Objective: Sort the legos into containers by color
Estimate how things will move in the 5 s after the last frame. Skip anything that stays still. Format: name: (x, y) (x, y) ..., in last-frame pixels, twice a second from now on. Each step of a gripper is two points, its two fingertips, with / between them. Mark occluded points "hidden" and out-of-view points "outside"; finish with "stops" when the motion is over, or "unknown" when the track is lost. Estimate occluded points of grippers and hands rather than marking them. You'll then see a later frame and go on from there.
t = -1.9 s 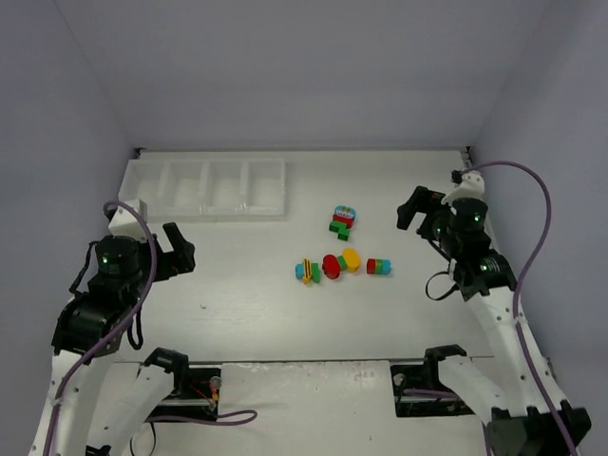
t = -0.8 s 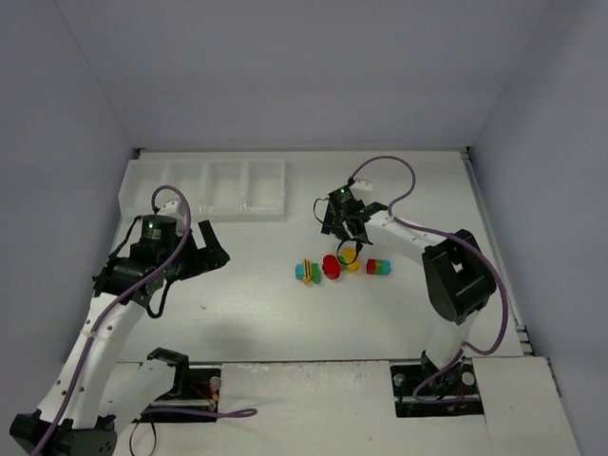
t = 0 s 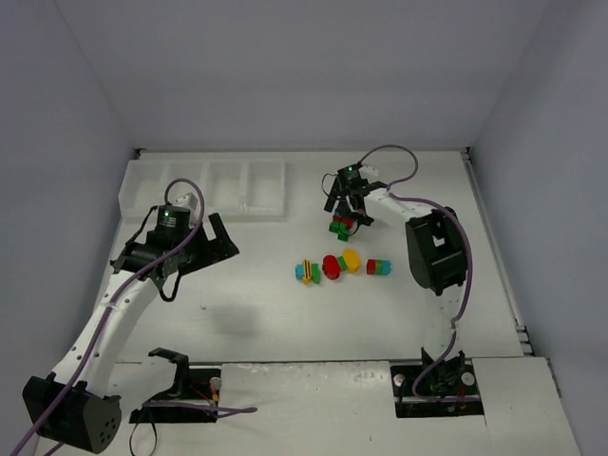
small green brick: (343, 234) (345, 235) (334, 219) hidden hidden hidden hidden (322, 237) hidden hidden hidden
long green brick: (338, 227) (339, 227) (330, 209) (327, 212) (328, 214) (328, 214) (329, 214) (335, 215) (336, 221) (339, 225) (342, 230)
red brick: (343, 220) (345, 220) (334, 201) (331, 207) (333, 210) (332, 210) (334, 210) (341, 210) (341, 215) (343, 219) (346, 223)
robot's left gripper: (205, 262)/(237, 249) (213, 260)/(244, 248) (249, 241)/(279, 237) (298, 222)/(328, 223) (305, 225)/(333, 226) (311, 224)/(333, 224) (322, 225)/(331, 225) (314, 235)/(324, 235) (222, 207)/(232, 203) (134, 177)/(143, 171) (136, 188)/(148, 182)
robot's right gripper: (333, 211)/(359, 221) (336, 216)/(355, 223) (329, 192)/(344, 206) (324, 197)/(336, 214) (328, 198)/(336, 217) (328, 197)/(336, 216) (330, 197)/(338, 217) (342, 196)/(349, 216) (338, 203)/(350, 220) (332, 213)/(348, 224) (340, 215)/(356, 226)

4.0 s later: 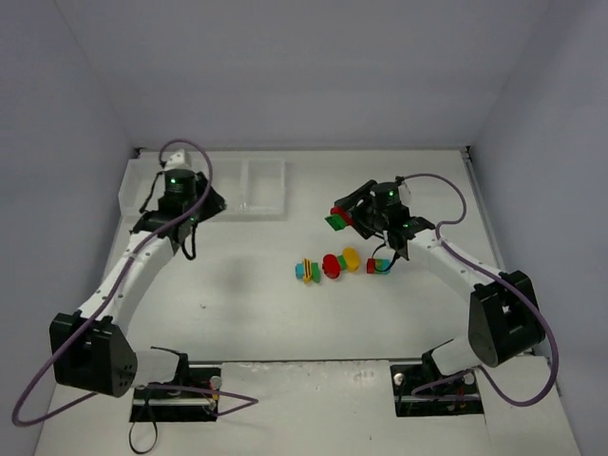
red brick: (341, 216) (344, 219) (346, 223) (348, 223) (347, 218) (348, 216) (349, 217) (350, 217) (351, 219) (355, 222) (359, 222)
printed teal oval brick: hidden hidden hidden hidden hidden (354, 213) (356, 214) (357, 214) (358, 216) (361, 219) (366, 219)
robot's left gripper: (212, 205)/(221, 201) (133, 177)/(142, 171) (136, 189)/(149, 183) (143, 191)/(163, 179) (279, 208)/(301, 206) (315, 230)/(339, 232) (326, 226)/(351, 228) (335, 226)/(353, 227) (343, 224)/(352, 224) (339, 232)/(348, 232) (325, 234)/(334, 234)
robot's right gripper: (337, 204)/(349, 221) (333, 213)/(349, 224) (340, 215)/(356, 226) (340, 213)/(355, 226) (343, 205)/(354, 223) (346, 202)/(354, 221) (347, 205)/(355, 224) (347, 205)/(355, 224) (348, 205)/(356, 225) (348, 212)/(355, 232) (360, 208)/(367, 228)

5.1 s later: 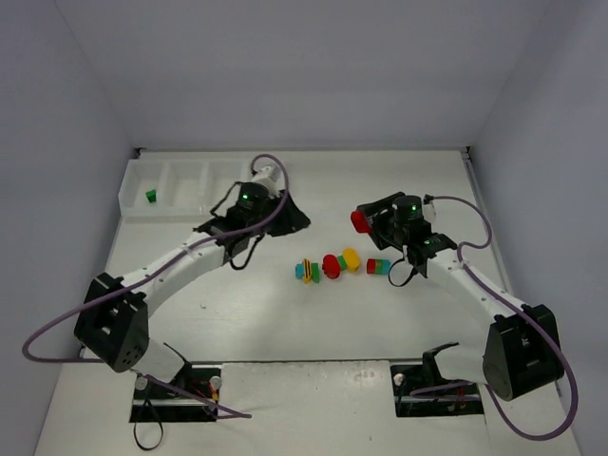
robot's left gripper: (296, 221)/(305, 219) (161, 180)/(171, 174) (138, 191)/(148, 185) (140, 194)/(158, 182) (271, 194)/(291, 188) (327, 222)/(351, 223) (341, 219)/(366, 221) (347, 218)/(360, 219) (351, 218)/(361, 218) (348, 220)/(358, 220) (348, 226)/(357, 227)

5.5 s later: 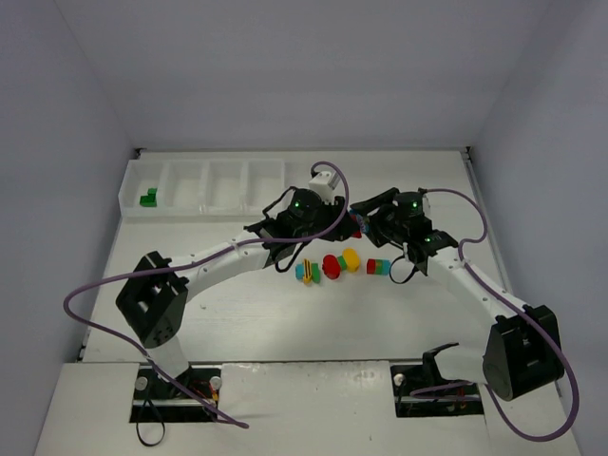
red brick: (353, 228) (336, 237) (230, 188) (189, 175) hidden (195, 197) stops
robot's left gripper: (348, 224)/(357, 226) (334, 237)/(343, 239) (213, 181)/(224, 179) (183, 175)/(193, 173) (175, 183)/(197, 177) (298, 208)/(325, 210) (331, 222)/(359, 228) (341, 218)/(366, 223) (347, 220)/(356, 222) (270, 199)/(280, 199) (217, 174)/(227, 173)
robot's right gripper: (354, 207)/(362, 226) (364, 205)/(372, 224) (364, 207)/(375, 224) (361, 208)/(374, 223) (358, 210)/(372, 225) (354, 205)/(365, 222) (352, 205)/(360, 223) (348, 206)/(355, 224) (345, 204)/(356, 230) (359, 202)/(375, 230) (359, 207)/(379, 231)

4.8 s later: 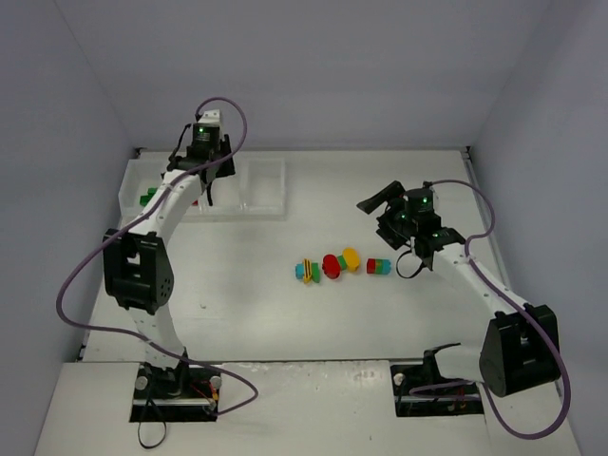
small teal brick: (299, 272) (299, 272) (299, 272) (299, 272) (299, 272) (299, 272) (299, 272) hidden hidden (295, 270) (296, 258)
robot's left gripper: (222, 169)/(232, 168) (213, 184)/(232, 183) (227, 196)/(248, 194) (256, 258)/(280, 259) (231, 244)/(255, 240) (230, 249)/(254, 244) (232, 250)/(255, 245) (232, 250)/(256, 246) (233, 251)/(257, 246) (234, 251)/(257, 246) (254, 251)/(274, 246)
robot's right gripper: (359, 205)/(378, 231) (357, 211)/(379, 234) (356, 216)/(370, 225) (335, 232)/(347, 235) (304, 266)/(321, 264) (302, 275)/(323, 271) (304, 276)/(323, 272) (302, 276)/(317, 274) (300, 277)/(318, 274) (300, 276)/(314, 274) (303, 267)/(316, 264)

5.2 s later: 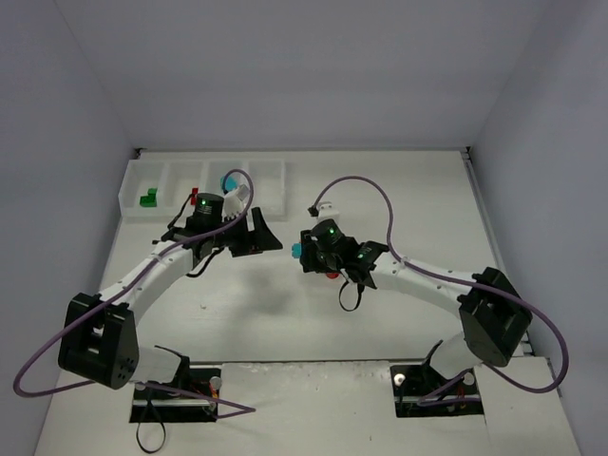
small teal brick: (296, 251) (297, 246) (295, 247) (297, 245) (297, 243) (295, 242) (286, 239) (260, 224) (231, 207) (219, 200) hidden
yellow black-striped brick: hidden (304, 245) (302, 244) (304, 243) (305, 241) (308, 240) (320, 237) (323, 235) (325, 233) (326, 234) (320, 234)
robot's left gripper: (263, 249)/(281, 245) (277, 253)/(293, 248) (287, 244)/(300, 240) (291, 245)/(301, 242) (296, 244)/(303, 241) (297, 242)/(303, 240) (287, 239)/(292, 236) (236, 196)/(244, 193) (215, 196)/(224, 193) (213, 188)/(232, 181) (298, 220)/(315, 215)
robot's right gripper: (303, 259)/(316, 257) (303, 257)/(316, 254) (301, 255)/(313, 253) (304, 253)/(316, 251) (304, 250)/(316, 249) (306, 250)/(317, 248) (317, 247)/(329, 246) stops

